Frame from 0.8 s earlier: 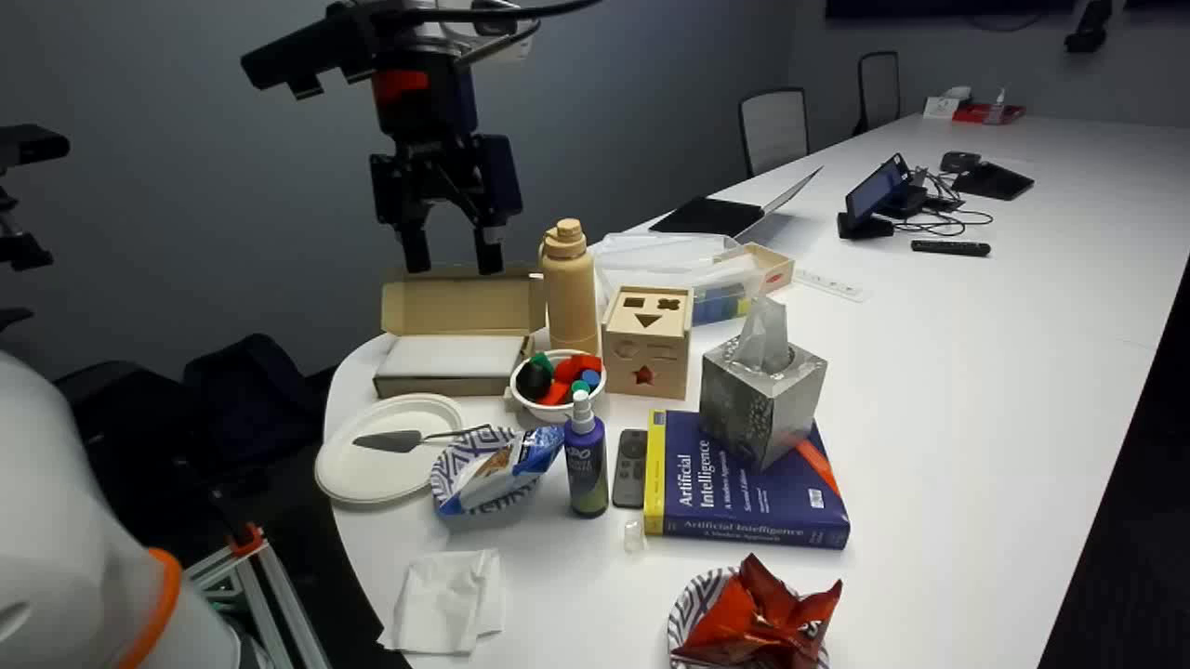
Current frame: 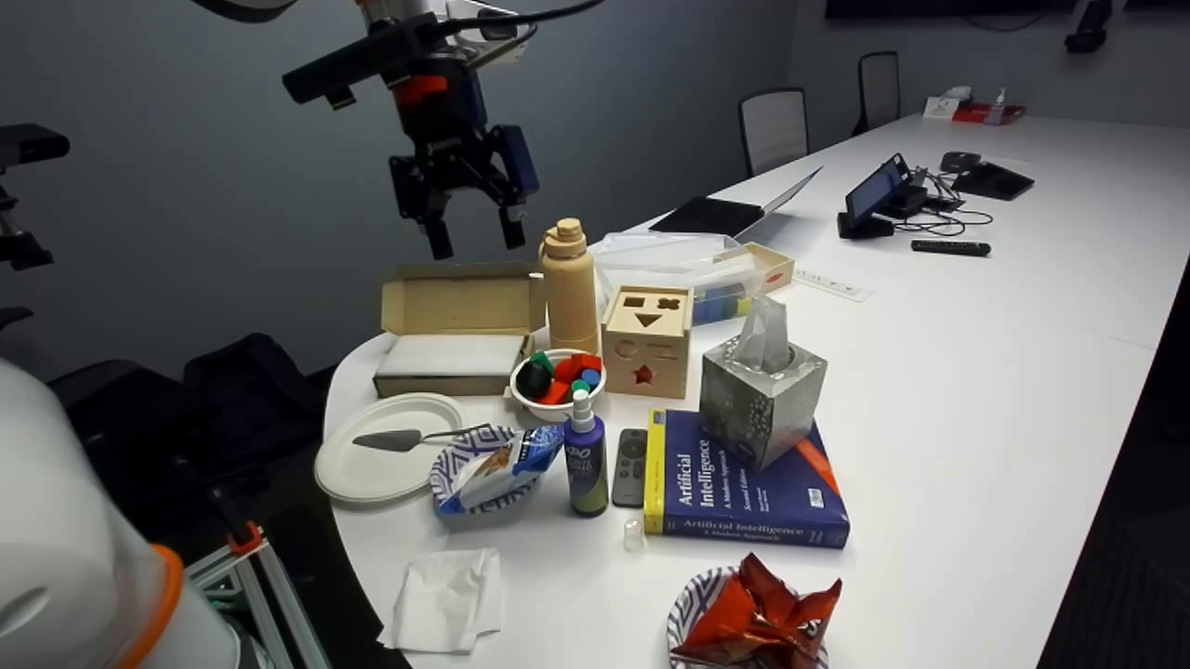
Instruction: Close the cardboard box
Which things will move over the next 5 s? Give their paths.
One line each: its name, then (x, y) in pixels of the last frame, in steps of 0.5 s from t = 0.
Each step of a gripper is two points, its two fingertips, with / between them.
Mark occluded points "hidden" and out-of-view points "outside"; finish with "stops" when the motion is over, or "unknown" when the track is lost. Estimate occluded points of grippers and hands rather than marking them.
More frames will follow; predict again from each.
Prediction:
gripper: (518, 248)/(451, 259) (523, 199)/(467, 220) (507, 212)/(459, 224) (503, 243)/(458, 249) (512, 269)/(467, 271) (515, 257)/(470, 258) (504, 261)/(460, 253) (497, 271)/(455, 256) (505, 276)/(462, 265) (512, 275)/(468, 276) (513, 278)/(468, 279)

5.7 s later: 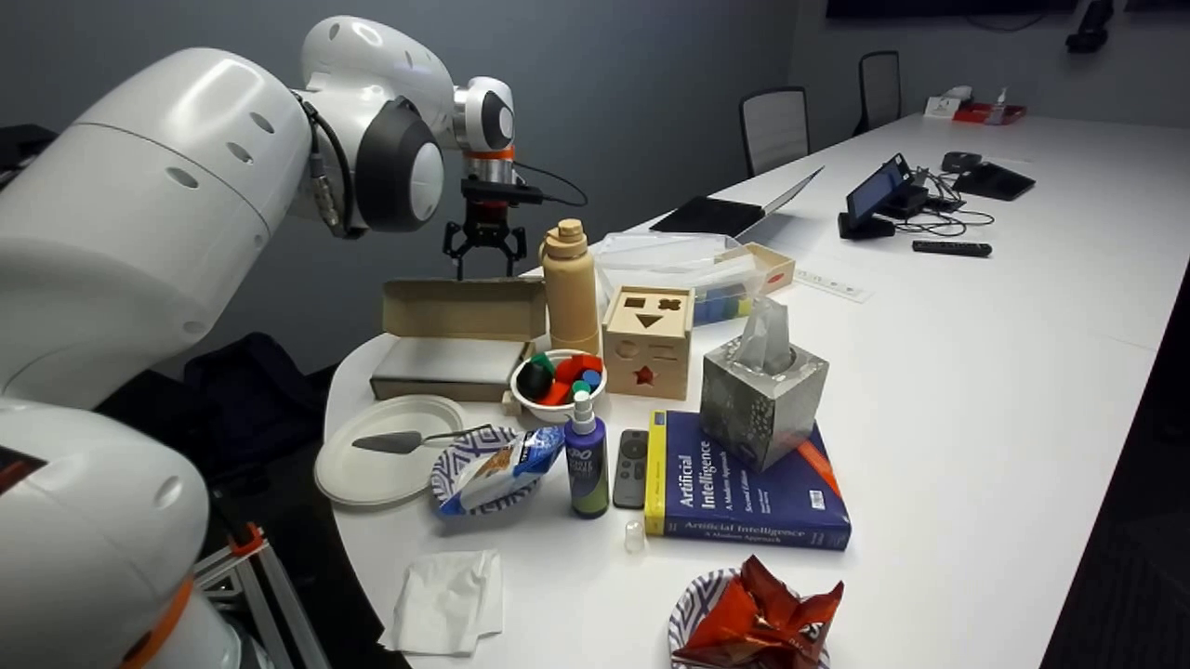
brown cardboard box: (456, 338) (452, 338) (452, 338) (451, 339) (448, 341) (441, 348) (442, 357) (443, 365) (447, 366) (452, 368) (457, 368)
gripper: (510, 280)/(464, 280) (504, 279)/(457, 277) (502, 278)/(455, 276) (502, 278)/(454, 276) (495, 281)/(447, 281) (483, 291)/(432, 290) (471, 310)/(418, 307) (476, 346)/(425, 343) (482, 363)/(434, 361) (484, 367)/(436, 364) (490, 375)/(443, 372)

